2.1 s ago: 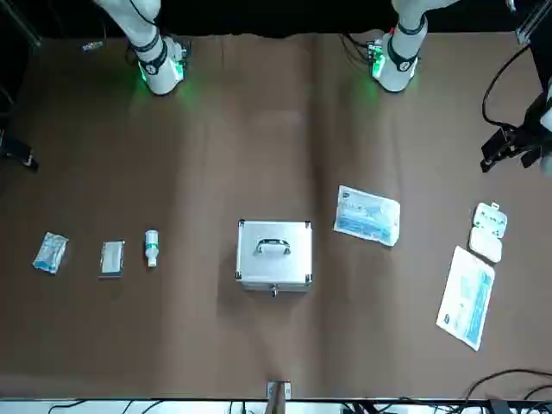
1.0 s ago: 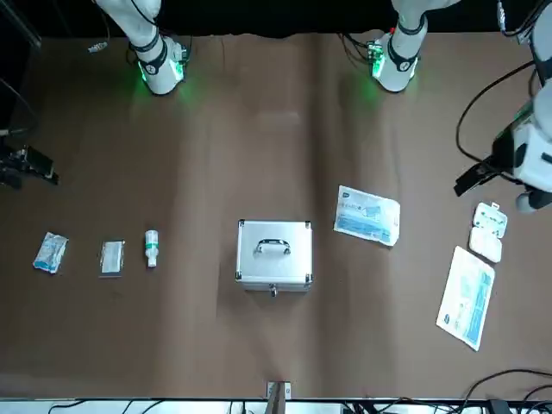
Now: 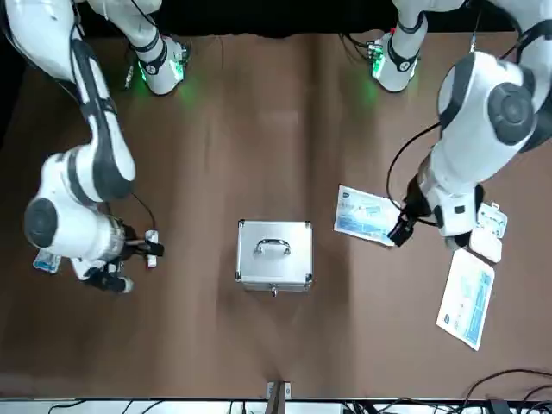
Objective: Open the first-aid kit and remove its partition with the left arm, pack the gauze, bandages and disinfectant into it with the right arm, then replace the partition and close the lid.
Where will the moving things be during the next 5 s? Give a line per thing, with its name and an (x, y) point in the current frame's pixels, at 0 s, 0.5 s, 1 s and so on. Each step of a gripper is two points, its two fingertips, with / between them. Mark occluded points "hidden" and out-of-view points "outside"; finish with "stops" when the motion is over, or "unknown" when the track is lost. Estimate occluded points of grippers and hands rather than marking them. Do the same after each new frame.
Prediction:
left gripper: (164, 248)/(162, 254) (201, 279)/(197, 287) (226, 294)/(220, 302) (240, 294)/(234, 303) (236, 260)/(244, 292) stops
right gripper: (390, 238)/(398, 246) (346, 252)/(354, 257) (312, 256)/(321, 259) (291, 257)/(301, 259) (278, 262)/(287, 264) (274, 266)/(284, 267) (274, 266)/(285, 267) (274, 261)/(285, 262) (273, 259)/(285, 260) (274, 254)/(285, 256) (275, 244)/(284, 245)

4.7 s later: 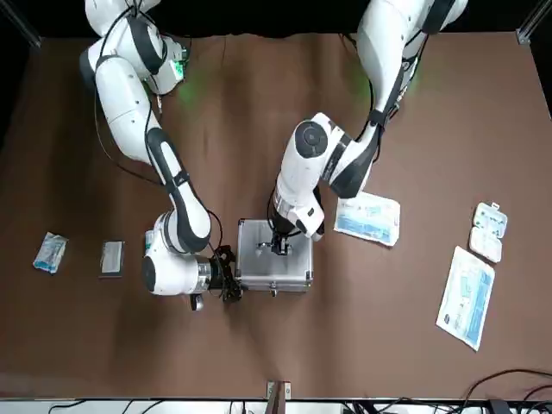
silver first-aid case: (274, 255) (274, 253) (274, 251) (274, 249) (273, 246) (273, 243) (273, 239) (273, 235) stops
right gripper: (274, 253)/(285, 254) (275, 239)/(284, 240) (275, 229)/(282, 230) (271, 223)/(279, 224) (268, 218)/(276, 218) (264, 207)/(271, 207) (260, 195)/(266, 195) (255, 182)/(261, 182) (255, 176)/(261, 176) (257, 162)/(264, 163) (265, 147)/(272, 149)

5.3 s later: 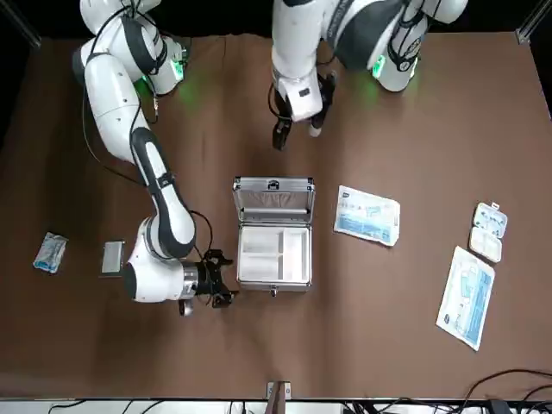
left gripper: (233, 261)/(238, 293) (203, 268)/(205, 292) (174, 276)/(173, 291) (155, 275)/(152, 284) (157, 259)/(155, 266) (159, 243)/(158, 249) (160, 237)/(159, 242) stops
right gripper: (274, 148)/(281, 150) (279, 174)/(285, 177) (285, 201)/(290, 204) (286, 223)/(290, 225) (278, 234)/(283, 237) (271, 246)/(277, 248) (269, 251)/(276, 253) (270, 252)/(278, 255) (271, 254)/(280, 257) (271, 253)/(279, 254) (271, 250)/(278, 252)

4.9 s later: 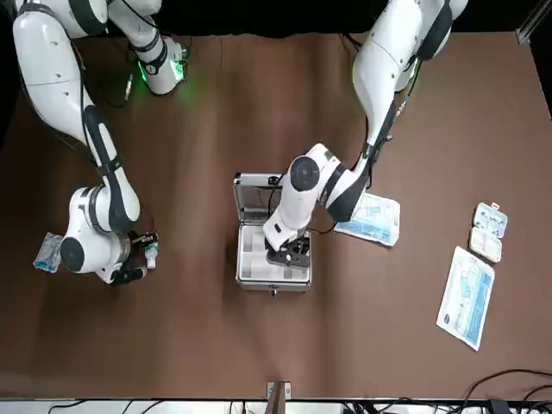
white partition tray: (274, 254) (274, 254) (274, 254) (274, 254) (274, 253) (274, 252) (274, 252) (291, 259) (321, 271) (367, 293) (369, 295)
white disinfectant bottle: (151, 250) (147, 256) (148, 256) (149, 254) (153, 254) (156, 255) (157, 255) (177, 253) (209, 249) (238, 260) (253, 260)
left gripper: (157, 235)/(156, 241) (154, 242)/(153, 247) (155, 242)/(154, 248) (157, 241)/(156, 246) (160, 241)/(159, 246) (163, 242)/(162, 247) (165, 243)/(164, 248) (185, 241)/(184, 246) (217, 237)/(216, 243) (246, 243)/(245, 249) (260, 241)/(260, 247)
right gripper: (271, 250)/(278, 252) (271, 249)/(277, 250) (271, 248)/(277, 250) (271, 248)/(277, 249) (271, 248)/(277, 249) (272, 246)/(277, 248) (272, 243)/(277, 245) (289, 246)/(295, 248) (319, 253)/(324, 255) (366, 276)/(371, 278) (368, 282)/(373, 285)

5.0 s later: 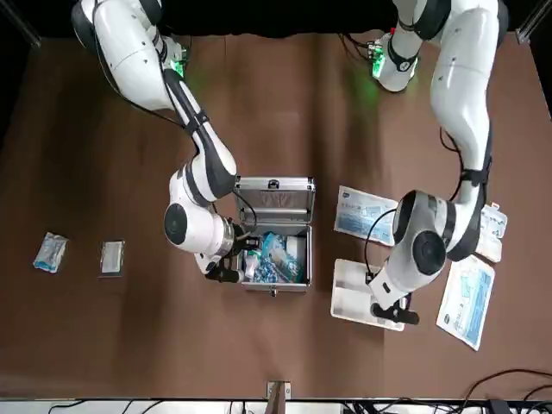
white partition tray: (369, 295) (364, 300) (362, 308) stops
flat white bandage packet: (112, 259) (112, 259) (112, 259) hidden (112, 259) (112, 258) (113, 257) (111, 256) (113, 254) (143, 256) (200, 258)
left gripper: (260, 241)/(260, 247) (266, 241)/(265, 249) (243, 257)/(242, 264) (196, 271)/(195, 278) (145, 270)/(143, 276) (121, 267)/(119, 273) (115, 258)/(114, 263) (111, 256)/(110, 261) (113, 254)/(112, 260) (143, 254)/(142, 260) (201, 255)/(200, 261)
right gripper: (368, 282)/(373, 285) (363, 288)/(369, 290) (360, 296)/(368, 298) (367, 300)/(374, 303) (393, 258)/(399, 262) (404, 221)/(409, 225) (398, 208)/(403, 212) (403, 206)/(407, 210) (421, 209)/(425, 213) (444, 208)/(449, 213) (458, 200)/(462, 205)

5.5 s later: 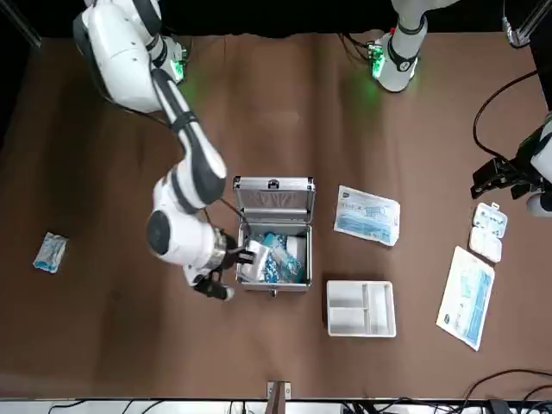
flat white bandage packet: (254, 260) (266, 265) (272, 267) stops
left gripper: (255, 255)/(254, 261) (272, 250)/(270, 257) (281, 250)/(279, 258) (250, 253)/(249, 261) (177, 267)/(176, 274) (99, 261)/(97, 267) (62, 250)/(61, 255) (49, 247)/(48, 252) (54, 249)/(52, 254) stops
right gripper: (471, 192)/(474, 198) (471, 192)/(474, 198) (476, 192)/(480, 198) (482, 192)/(485, 198) (484, 193)/(487, 199) (487, 194)/(490, 200) (492, 197)/(496, 203) stops

